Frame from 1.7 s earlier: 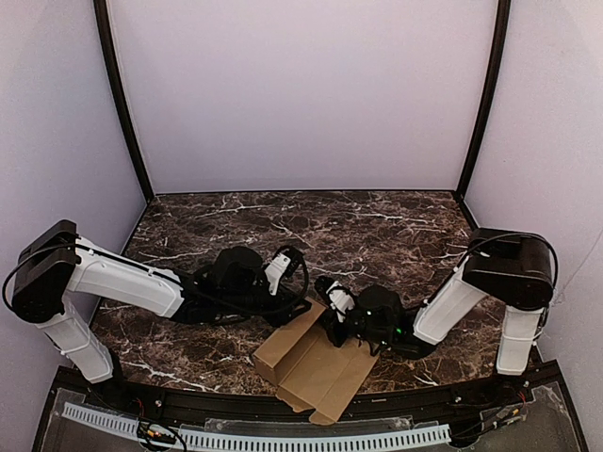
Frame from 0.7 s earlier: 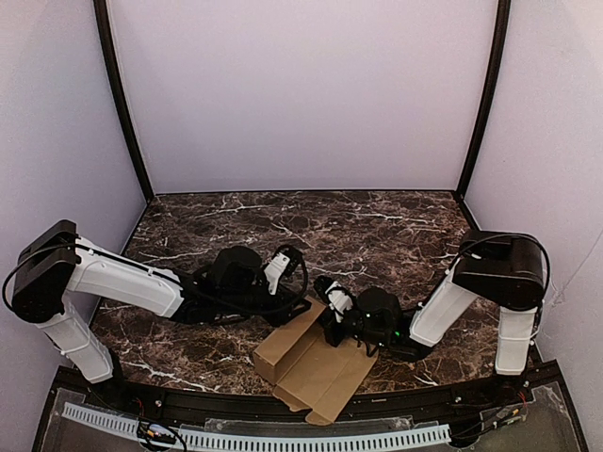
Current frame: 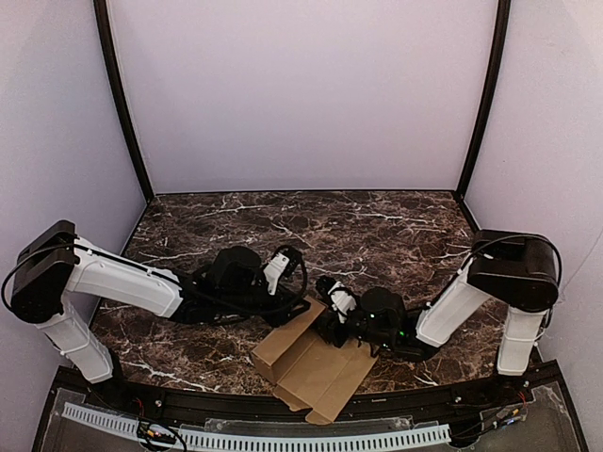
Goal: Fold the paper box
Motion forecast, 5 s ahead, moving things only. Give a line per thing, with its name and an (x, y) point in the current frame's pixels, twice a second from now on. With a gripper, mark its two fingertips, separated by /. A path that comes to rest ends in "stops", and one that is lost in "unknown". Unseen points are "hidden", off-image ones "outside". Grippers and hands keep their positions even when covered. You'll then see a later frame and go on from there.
brown cardboard box: (313, 358) (311, 358) (309, 359) (309, 359) (304, 351) (294, 338) (285, 334) (292, 327) (294, 329) (296, 330) (298, 330)
robot's left gripper: (302, 301)/(309, 306) (295, 301)/(303, 307) (286, 298)/(300, 310) (279, 296)/(294, 309) (270, 291)/(286, 306) (256, 282)/(274, 302) (255, 258)/(271, 282) (271, 244)/(283, 282) (290, 258)/(292, 288) (303, 274)/(303, 296) (309, 280)/(309, 289)
robot's right gripper: (304, 318)/(318, 302) (325, 325)/(342, 303) (353, 339)/(372, 323) (364, 361)/(379, 353) (367, 358)/(373, 355) (361, 335)/(362, 335) (347, 303)/(347, 303) (345, 287)/(345, 286) (343, 287)/(344, 287) (347, 289)/(347, 289) (350, 289)/(350, 288)

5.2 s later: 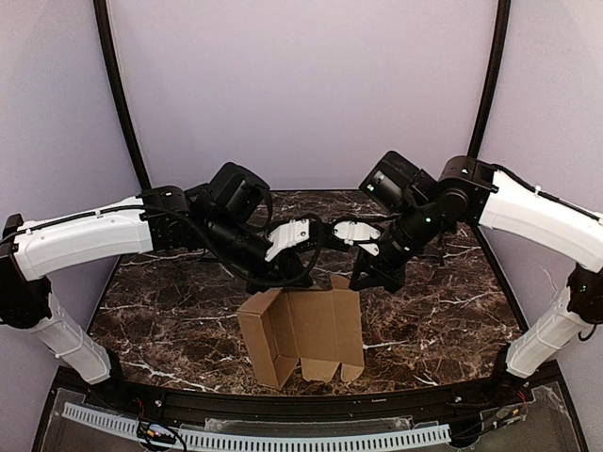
brown cardboard box: (301, 330) (303, 324) (303, 321) (301, 322) (298, 318) (300, 313) (306, 316) (310, 317) (309, 317) (303, 317) (295, 310)
robot's left gripper: (310, 283)/(310, 285) (311, 280)/(311, 281) (307, 280)/(307, 280) (303, 277)/(303, 277) (294, 274)/(294, 275) (280, 250)/(285, 279) (286, 260)/(289, 285) (289, 274)/(291, 290) (292, 281)/(292, 282) (284, 275)/(284, 276) (256, 277)/(257, 278)
robot's right gripper: (351, 289)/(351, 288) (352, 289)/(353, 284) (356, 305)/(362, 277) (340, 305)/(347, 282) (336, 290)/(336, 290) (333, 281)/(333, 281) (333, 284)/(333, 283) (333, 285)/(334, 285) (333, 284)/(333, 284) (347, 276)/(358, 256) (371, 288)/(387, 268)

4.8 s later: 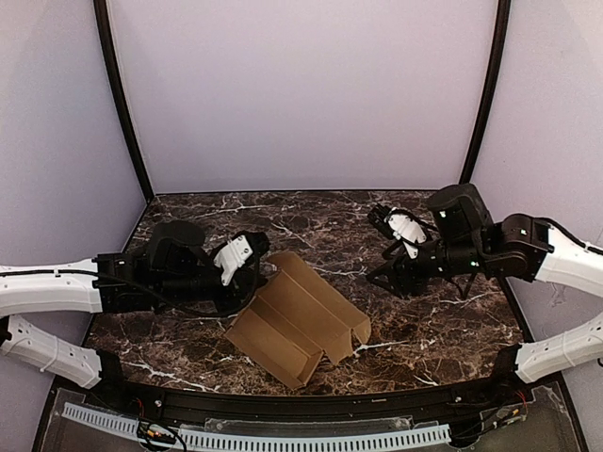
brown cardboard box: (296, 318) (293, 294) (288, 294) (287, 293) (288, 293) (288, 294) (288, 293) (292, 296) (298, 303) stops
robot's left gripper: (265, 279)/(265, 279) (247, 275)/(247, 275) (241, 280)/(241, 280) (239, 277)/(239, 278) (240, 278)/(240, 279) (240, 280)/(241, 280) (235, 279)/(240, 284) (224, 270)/(241, 284) (234, 285)/(248, 298) (244, 297)/(248, 301) (250, 298)/(251, 299)
robot's right gripper: (368, 278)/(383, 256) (366, 310)/(381, 292) (350, 301)/(365, 287) (341, 294)/(353, 281) (334, 283)/(339, 276) (333, 282)/(335, 279) (335, 280)/(335, 280) (341, 288)/(342, 288) (349, 290)/(349, 290) (350, 291)/(350, 291) (343, 295)/(343, 295)

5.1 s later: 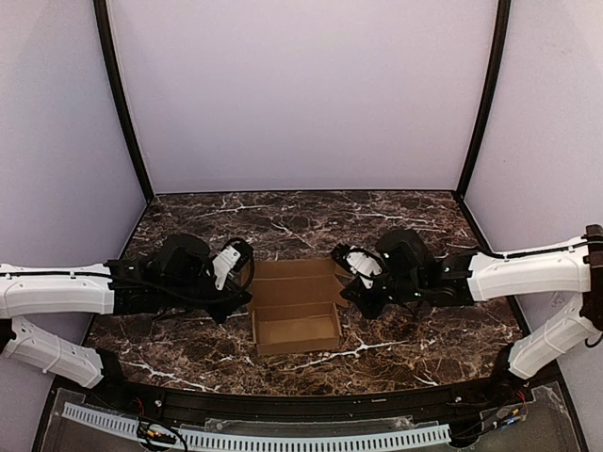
brown cardboard box: (296, 306) (292, 298) (291, 298) (292, 301) (294, 303) (296, 306) (299, 310) (299, 315) (305, 318) (315, 320) (322, 318)
robot's left gripper: (250, 297)/(251, 298) (257, 290)/(258, 290) (254, 287)/(254, 287) (254, 292)/(255, 293) (258, 295)/(259, 295) (259, 298)/(260, 298) (260, 302)/(260, 303) (260, 304)/(261, 304) (261, 308)/(262, 309) (274, 306)/(275, 306) (284, 308)/(284, 308)
robot's right gripper: (341, 295)/(341, 295) (334, 297)/(335, 297) (333, 294)/(333, 294) (330, 295)/(330, 295) (332, 300)/(332, 299) (332, 305)/(333, 305) (328, 308)/(342, 304) (339, 294)/(360, 287) (332, 265)/(354, 257) (321, 266)/(332, 262) (321, 277)/(323, 277)

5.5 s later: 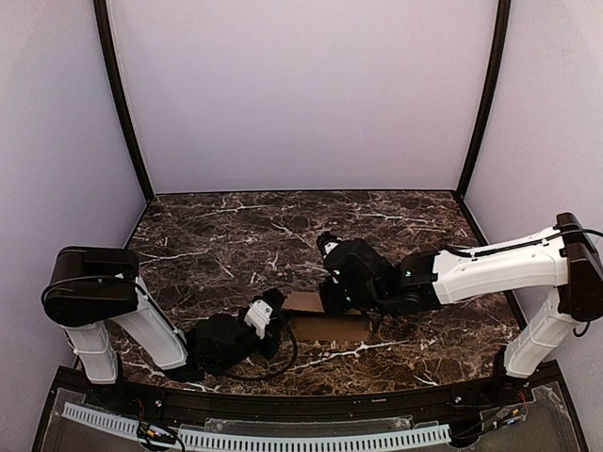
brown cardboard box: (327, 316) (326, 321) (325, 326) (327, 334) (329, 338) (329, 338) (329, 338) (327, 338) (317, 339) (310, 342) (309, 344)
robot's left gripper: (289, 312)/(291, 314) (278, 314)/(288, 323) (261, 309)/(274, 320) (242, 306)/(258, 319) (262, 304)/(283, 320) (262, 298)/(291, 320) (262, 304)/(287, 317) (265, 324)/(288, 326) (267, 330)/(288, 325) (260, 335)/(279, 326) (256, 344)/(272, 330)
robot's right gripper: (324, 286)/(325, 286) (329, 298)/(329, 298) (328, 303)/(328, 303) (329, 314)/(330, 313) (331, 308)/(336, 306) (350, 317)/(380, 308) (362, 332)/(390, 330) (355, 332)/(373, 335) (353, 330)/(361, 332) (347, 327)/(348, 328) (348, 327)/(348, 327)

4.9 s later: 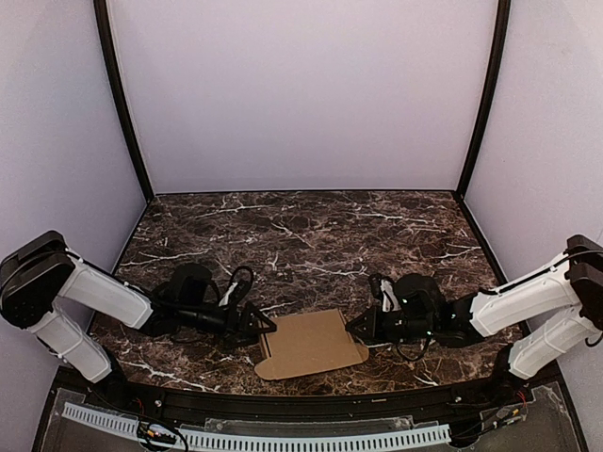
brown cardboard box: (310, 345) (306, 343) (303, 341) (302, 338) (297, 321) (292, 309) (284, 318) (278, 322) (270, 324) (263, 327) (263, 332)
robot's left gripper: (257, 341)/(275, 329) (255, 349)/(269, 330) (266, 344)/(272, 327) (267, 338)/(270, 325) (262, 323)/(263, 308) (256, 312)/(254, 295) (249, 321)/(246, 302) (243, 321)/(238, 301) (236, 320)/(229, 301) (229, 318)/(218, 303) (230, 322)/(220, 307)
robot's right gripper: (347, 327)/(348, 327) (346, 326)/(346, 327) (344, 327)/(344, 327) (342, 324)/(351, 326) (347, 300)/(359, 296) (344, 313)/(354, 279) (355, 342)/(356, 285) (345, 342)/(350, 296) (328, 344)/(329, 313) (315, 332)/(318, 304) (308, 330)/(309, 312)

